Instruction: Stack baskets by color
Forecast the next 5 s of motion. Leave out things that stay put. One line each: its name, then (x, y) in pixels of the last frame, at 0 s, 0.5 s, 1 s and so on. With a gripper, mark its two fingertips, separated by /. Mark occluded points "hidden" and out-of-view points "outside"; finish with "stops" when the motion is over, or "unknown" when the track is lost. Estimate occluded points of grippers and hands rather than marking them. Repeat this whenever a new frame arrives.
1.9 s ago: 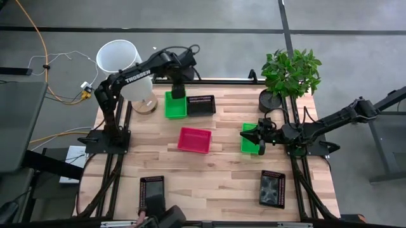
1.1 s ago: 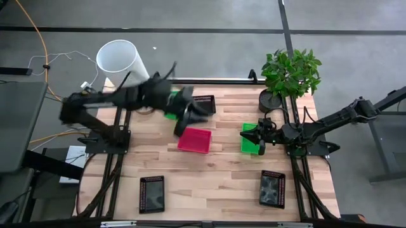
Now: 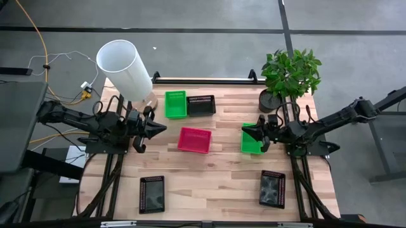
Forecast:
green basket: (252, 138) (252, 138) (252, 138) (252, 138) (251, 138) (250, 137) (233, 127) (212, 113) (191, 101) (176, 98) (176, 103)
robot's left gripper: (166, 128)/(166, 128) (164, 129)/(164, 129) (165, 129)/(165, 129) (166, 130)/(166, 130) (166, 129)/(166, 129) (166, 129)/(166, 129) (164, 126)/(164, 126) (154, 118)/(154, 118) (158, 122)/(158, 122) stops
robot's right gripper: (242, 128)/(242, 128) (242, 127)/(242, 127) (241, 134)/(241, 134) (263, 143)/(263, 143) (260, 141)/(268, 141) (257, 139)/(265, 139) (252, 135)/(253, 135) (224, 106)/(224, 106) (199, 98)/(199, 98) (181, 99)/(181, 99) (187, 101)/(187, 101)

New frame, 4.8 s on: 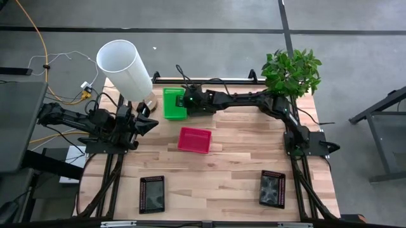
green basket: (174, 103) (178, 105) (181, 107) stops
robot's right gripper: (183, 102)/(183, 102) (190, 101)/(190, 101) (189, 104)/(191, 104) (187, 101)/(193, 98) (207, 120)/(211, 113) (210, 126)/(214, 120) (209, 130)/(212, 123) (208, 131)/(210, 124) (231, 159)/(234, 151) (270, 184)/(276, 178) (280, 189)/(289, 188)

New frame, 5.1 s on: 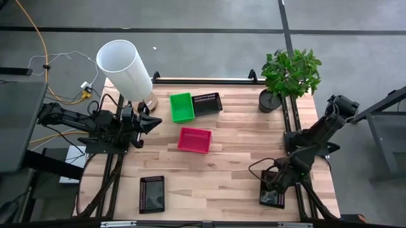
black basket: (207, 104) (207, 104) (207, 104) (207, 104) (208, 104) (214, 105) (219, 109) (221, 111) stops
black basket: (272, 189) (274, 193) (251, 179) (215, 117) (208, 96) (212, 102) (218, 109) (220, 110) stops
robot's left gripper: (161, 120)/(161, 120) (161, 120)/(161, 120) (161, 119)/(161, 120) (158, 118)/(158, 118) (154, 115)/(154, 115) stops
robot's right gripper: (280, 187)/(289, 186) (282, 185)/(283, 185) (257, 166)/(257, 166) (219, 100)/(219, 100) (204, 89)/(204, 89) (208, 97)/(208, 97) (212, 103)/(212, 103) (212, 106)/(212, 106) (216, 106)/(214, 102) (216, 109)/(215, 105) (212, 127)/(212, 127)

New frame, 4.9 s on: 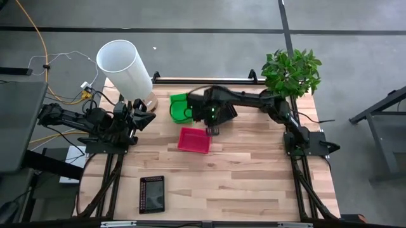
robot's left gripper: (155, 115)/(155, 115) (155, 117)/(155, 117) (155, 116)/(155, 116) (155, 116)/(155, 116) (173, 121)/(173, 121) (181, 118)/(181, 118) (176, 117)/(176, 117) (174, 119)/(174, 119) (173, 121)/(173, 121) (173, 119)/(173, 119) (176, 123)/(176, 123)
robot's right gripper: (210, 124)/(210, 124) (217, 126)/(217, 126) (215, 127)/(215, 127) (209, 120)/(209, 120) (215, 114)/(215, 114) (218, 118)/(218, 118) (219, 122)/(219, 122) (219, 122)/(219, 122) (219, 122)/(219, 122) (219, 123)/(219, 123) (218, 145)/(218, 145)

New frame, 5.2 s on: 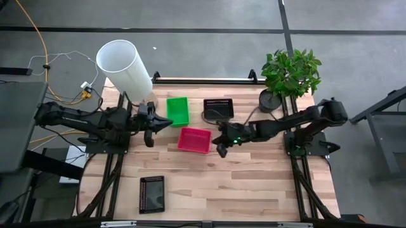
robot's left gripper: (173, 121)/(173, 121) (173, 120)/(173, 120) (173, 120)/(173, 120) (169, 126)/(169, 126) (167, 125)/(167, 125) (168, 124)/(168, 124) (169, 134)/(169, 137) (146, 180)/(147, 184) (137, 188)/(142, 191) (139, 191)/(143, 193) (150, 187)/(150, 187)
robot's right gripper: (212, 143)/(212, 143) (197, 158)/(197, 158) (209, 154)/(209, 154) (229, 155)/(229, 155) (226, 129)/(226, 129) stops

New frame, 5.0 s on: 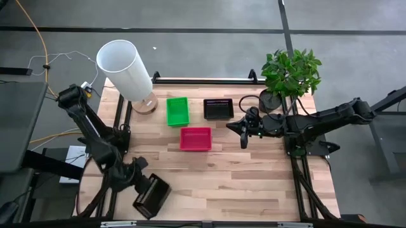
black basket: (218, 110) (218, 110) (218, 110) (218, 110) (215, 111) (209, 117) stops
black basket: (218, 109) (218, 109) (218, 109) (218, 109) (215, 111) (209, 116) stops
black basket: (152, 196) (179, 157) (203, 121) (212, 107) (211, 110) (205, 113) stops
robot's left gripper: (150, 187)/(150, 187) (176, 149)/(176, 149) (200, 107)/(200, 107) (215, 95)/(215, 95) (214, 100)/(214, 100) (211, 103)/(211, 103) (212, 109)/(212, 109) (215, 107)/(213, 109) (211, 97)/(210, 103) (201, 114)/(201, 114) (185, 133)/(185, 133)
robot's right gripper: (226, 125)/(226, 125) (225, 121)/(225, 121) (229, 117)/(229, 117) (229, 117)/(229, 117) (228, 118)/(228, 118) (227, 118)/(227, 118) (227, 118)/(227, 118) (227, 118)/(227, 118) (227, 118)/(227, 118) (221, 125)/(221, 125) (212, 139)/(212, 139)

